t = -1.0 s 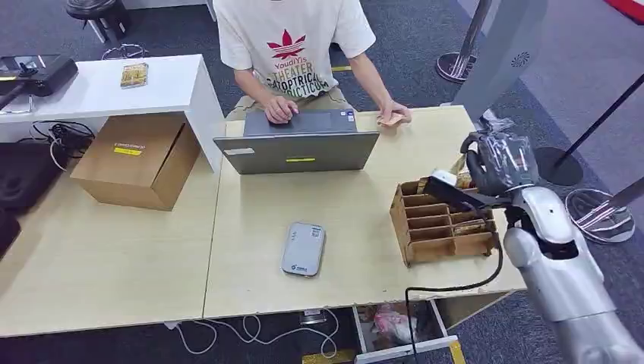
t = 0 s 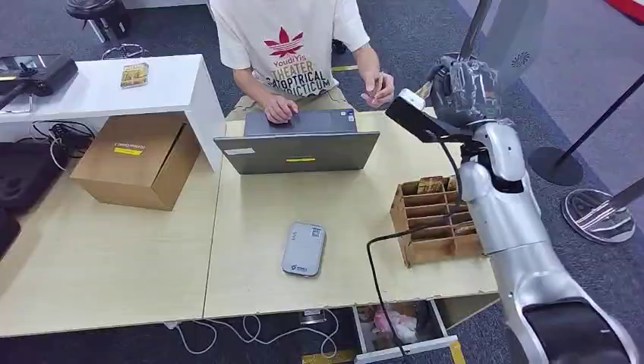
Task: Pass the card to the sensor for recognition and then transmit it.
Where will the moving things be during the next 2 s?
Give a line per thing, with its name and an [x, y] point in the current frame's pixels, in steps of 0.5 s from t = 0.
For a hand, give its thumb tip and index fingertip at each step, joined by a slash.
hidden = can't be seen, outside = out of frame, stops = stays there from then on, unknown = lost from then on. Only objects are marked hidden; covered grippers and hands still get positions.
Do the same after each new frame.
small yellow card: [426, 92] hidden hidden [379, 86] [388, 122]
five-fingered robot hand: [434, 94] [425, 91] [418, 88] [427, 60] [440, 78]
human hand on the right: [369, 95]/[375, 99] [377, 91]/[383, 97] [384, 87]/[389, 97] [375, 87]/[382, 97] [381, 121]/[391, 123]

